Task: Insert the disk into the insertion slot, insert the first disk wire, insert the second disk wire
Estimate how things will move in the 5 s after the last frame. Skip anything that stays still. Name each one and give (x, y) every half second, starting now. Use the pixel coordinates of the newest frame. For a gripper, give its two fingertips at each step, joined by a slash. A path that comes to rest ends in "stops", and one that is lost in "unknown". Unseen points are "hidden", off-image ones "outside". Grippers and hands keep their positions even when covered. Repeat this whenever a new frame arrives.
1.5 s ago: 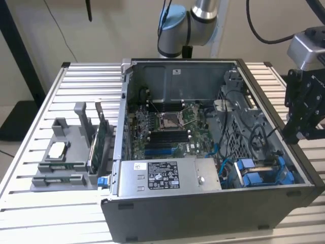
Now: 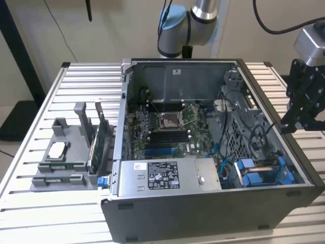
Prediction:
black disk cable: (261, 134) (260, 134) (260, 134) (260, 134) (259, 134) (259, 134) (259, 133) (258, 133) (256, 132) (254, 132) (250, 131)
black robot gripper: (283, 130)/(281, 125) (283, 130)/(281, 125) (283, 130)/(280, 125) (283, 131)/(280, 125) (282, 131)/(280, 126) (282, 131)/(280, 126) (281, 130)/(279, 125) (280, 130)/(278, 125) (279, 129)/(276, 124) (275, 129)/(273, 124) (270, 129)/(268, 124)

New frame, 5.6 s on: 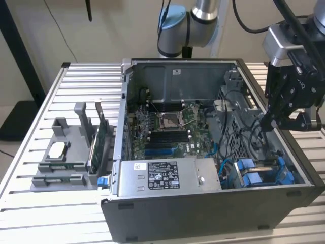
black disk cable: (246, 130) (240, 130) (236, 129) (235, 130) (235, 130) (236, 132) (236, 133) stops
black robot gripper: (263, 129)/(261, 124) (254, 129)/(252, 124) (248, 130)/(246, 124) (247, 131)/(245, 126) (247, 134)/(245, 129) (249, 139)/(247, 134) (250, 142)/(248, 137) (250, 144)/(248, 139) (250, 144)/(248, 139) (250, 144)/(248, 139) (250, 147)/(248, 141)

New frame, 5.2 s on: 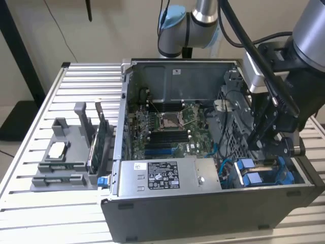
black disk cable: (236, 135) (237, 135) (238, 134) (241, 132) stops
black robot gripper: (250, 147)/(248, 142) (255, 150)/(253, 144) (261, 151)/(259, 146) (267, 153)/(265, 148) stops

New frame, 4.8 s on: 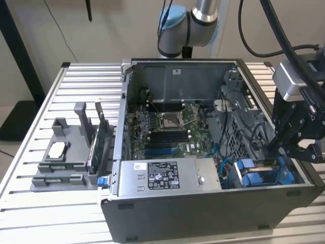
black robot gripper: (269, 154)/(267, 149) (268, 155)/(266, 150) (266, 156)/(264, 151) (265, 157)/(263, 152) (264, 158)/(262, 152) stops

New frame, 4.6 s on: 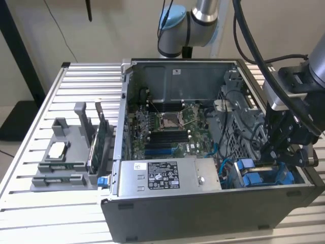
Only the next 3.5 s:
black robot gripper: (263, 158)/(261, 152) (262, 158)/(260, 153) (262, 158)/(260, 153) (261, 159)/(259, 153) (261, 160)/(258, 154) (265, 155)/(262, 147) (270, 150)/(265, 141) (272, 146)/(267, 137)

